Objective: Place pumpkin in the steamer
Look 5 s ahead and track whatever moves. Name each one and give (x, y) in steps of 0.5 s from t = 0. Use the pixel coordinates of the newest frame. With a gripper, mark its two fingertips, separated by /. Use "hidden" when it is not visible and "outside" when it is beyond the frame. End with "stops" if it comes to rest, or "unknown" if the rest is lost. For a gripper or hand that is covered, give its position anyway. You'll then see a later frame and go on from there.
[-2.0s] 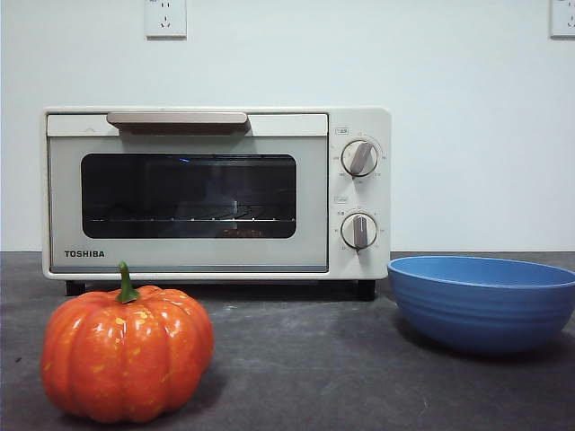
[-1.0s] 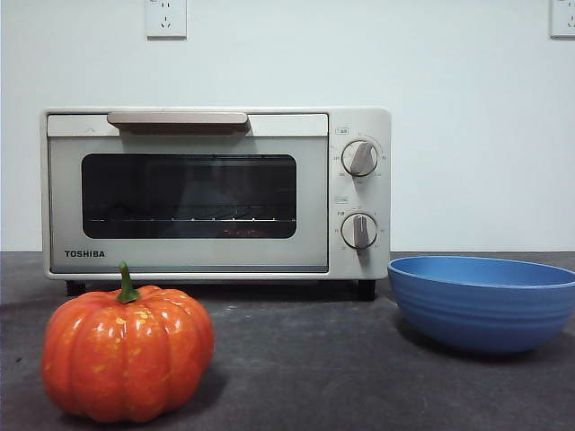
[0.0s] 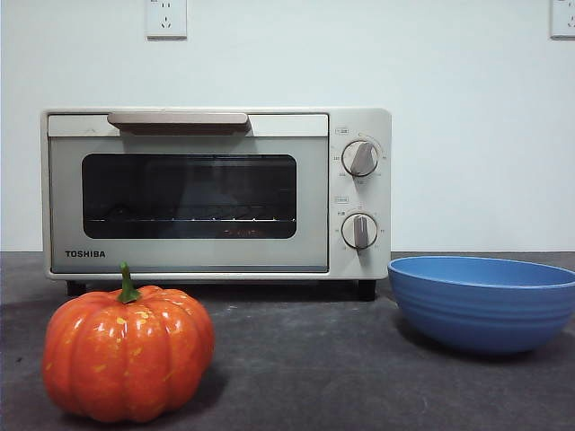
orange pumpkin: (128, 350) (128, 350) (128, 350) (128, 350) (128, 350) (128, 350) (128, 350) (129, 351) (191, 297) (383, 166) (473, 249)
right gripper: outside outside outside outside (88, 72)/(207, 147) (52, 185)/(188, 218) (30, 329)/(181, 308) (46, 374)/(191, 338) (125, 319)/(246, 285) (340, 172)/(423, 157) (428, 253)/(509, 241)

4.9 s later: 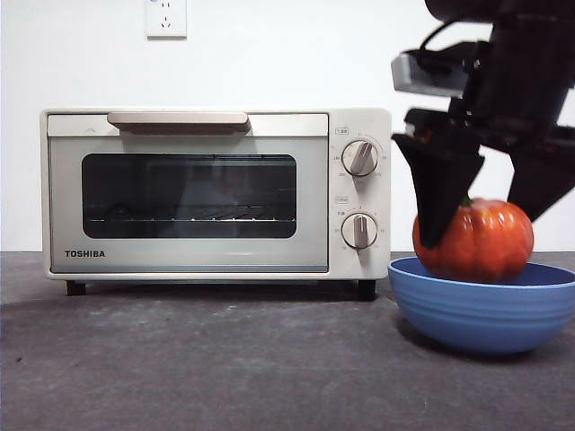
orange pumpkin: (473, 240) (471, 273) (470, 295) stops
toaster oven door with glass window: (188, 193) (188, 193) (188, 193) (188, 193) (188, 193) (188, 193) (188, 193) (180, 196) (174, 257) (172, 294) (172, 294)
left gripper: outside outside outside outside (137, 48)/(140, 43) (166, 94)/(170, 90) (186, 113)/(191, 110) (198, 129)/(204, 125) (169, 173)/(177, 169) (134, 119)/(142, 114) outside
right gripper: (429, 247)/(510, 233) (426, 269)/(504, 258) (420, 244)/(497, 240) (437, 147)/(518, 157) (498, 75)/(573, 92) (520, 47)/(573, 64) (533, 31)/(573, 48) (535, 28)/(573, 45) (539, 31)/(573, 48) (533, 58)/(573, 73) (537, 161)/(573, 170)

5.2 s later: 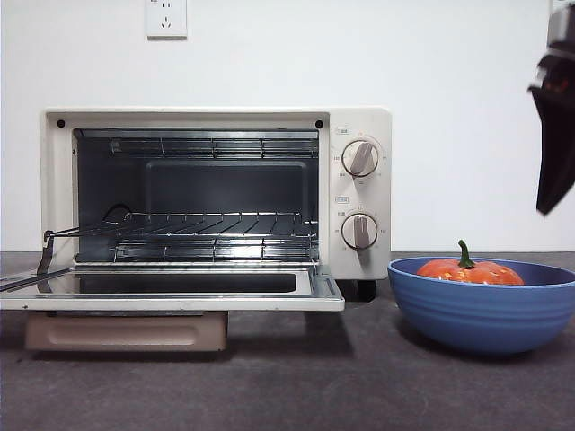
orange pumpkin: (469, 295) (469, 295) (473, 293) (466, 267) (282, 144) (200, 162) (205, 169) (212, 190) stops
blue bowl: (483, 304) (483, 304) (488, 304) (481, 279) (292, 159) (206, 173) (210, 179) (215, 199) stops
right gripper: (543, 213)/(573, 219) (548, 276)/(573, 277) (558, 306)/(573, 307) (555, 279)/(572, 282) (372, 147)/(386, 145) (277, 164)/(283, 166) (274, 172)/(280, 175) (273, 186)/(289, 191) (262, 141)/(294, 152) (276, 26)/(311, 37) outside

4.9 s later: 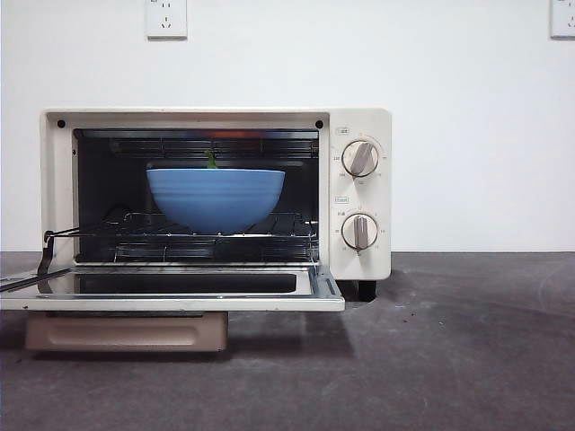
orange pumpkin: (212, 190) (212, 190) (212, 190) (212, 190) (212, 190) (214, 188) (222, 178) (226, 172) hidden hidden hidden
blue bowl: (215, 199) (215, 199) (215, 199) (215, 199) (215, 199) (217, 196) (225, 185) (231, 182) (232, 185) stops
toaster oven door with glass window: (172, 294) (172, 294) (172, 294) (172, 294) (172, 294) (174, 283) (178, 243) (184, 208) (190, 193) stops
left gripper: outside outside (0, 72)/(3, 66) outside outside outside outside (45, 232)/(48, 226) (60, 176)/(63, 171) (62, 116)/(64, 110) (61, 71)/(64, 66)

